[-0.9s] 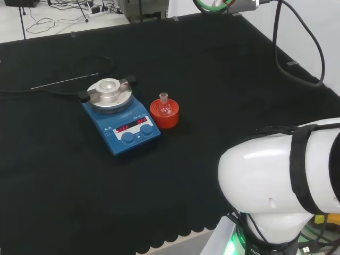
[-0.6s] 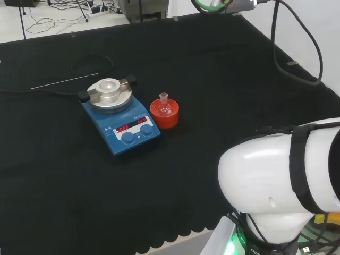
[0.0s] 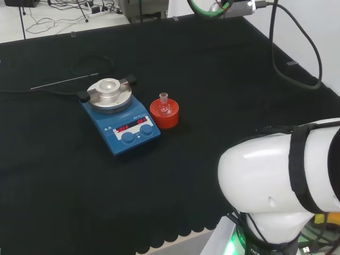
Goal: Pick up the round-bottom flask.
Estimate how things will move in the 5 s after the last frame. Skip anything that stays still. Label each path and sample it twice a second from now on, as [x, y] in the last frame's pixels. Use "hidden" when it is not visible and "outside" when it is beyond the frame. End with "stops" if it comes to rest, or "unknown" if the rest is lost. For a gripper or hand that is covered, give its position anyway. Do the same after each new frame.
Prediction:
robot's hand: outside outside [221, 11] [201, 39] [180, 64] [168, 80] [169, 89] [162, 97] stops

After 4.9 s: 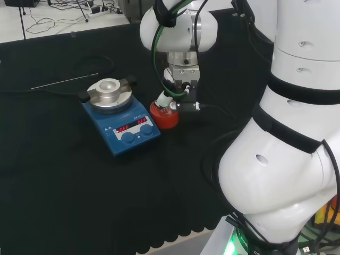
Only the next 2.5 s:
clear glass round-bottom flask: [165, 106] [165, 106] [165, 106] [165, 106] [166, 105] [165, 99]
robot's hand: [163, 99] [163, 99] [165, 100] [167, 98] [168, 100] [167, 94]

